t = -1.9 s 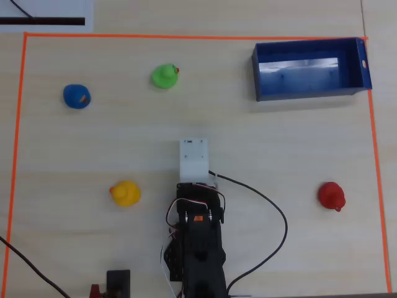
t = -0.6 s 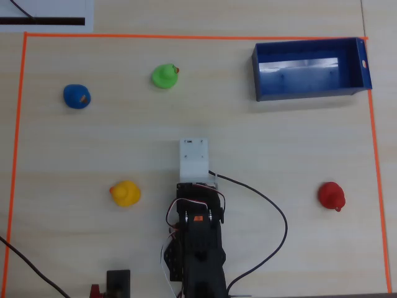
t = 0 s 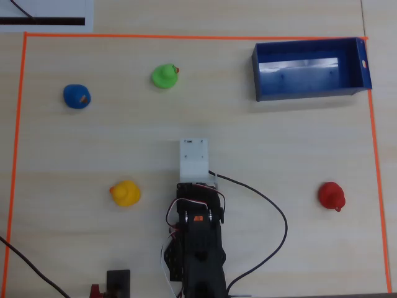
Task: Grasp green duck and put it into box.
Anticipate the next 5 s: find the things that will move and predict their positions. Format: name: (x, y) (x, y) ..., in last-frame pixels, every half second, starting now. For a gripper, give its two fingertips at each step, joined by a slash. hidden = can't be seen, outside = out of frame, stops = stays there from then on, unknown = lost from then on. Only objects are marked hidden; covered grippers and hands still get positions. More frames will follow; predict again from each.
green rubber duck: (165, 76) (165, 76) (165, 76) (165, 76) (165, 76) (167, 76) (171, 76) (176, 76) (212, 72) (244, 69) (271, 67)
gripper: (195, 186)/(195, 186) (195, 186)/(195, 186) (191, 164)/(182, 165) (185, 118)/(154, 119) (183, 85)/(147, 85) (193, 70)/(157, 67) (192, 67)/(160, 66) (186, 65)/(182, 65) (211, 65)/(207, 63) (275, 63)/(272, 60) (325, 51)/(322, 48)

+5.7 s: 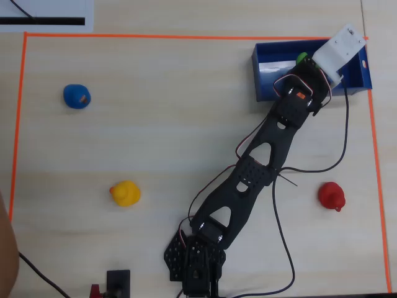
gripper: (321, 62)/(319, 59) (320, 59)/(312, 50) (313, 38)/(309, 35) (227, 83)/(227, 83) (214, 148)/(214, 148) (208, 167)/(208, 167) (198, 172)/(197, 172) (192, 185)/(192, 185) (192, 185)/(189, 185) (192, 185)/(189, 185) unknown

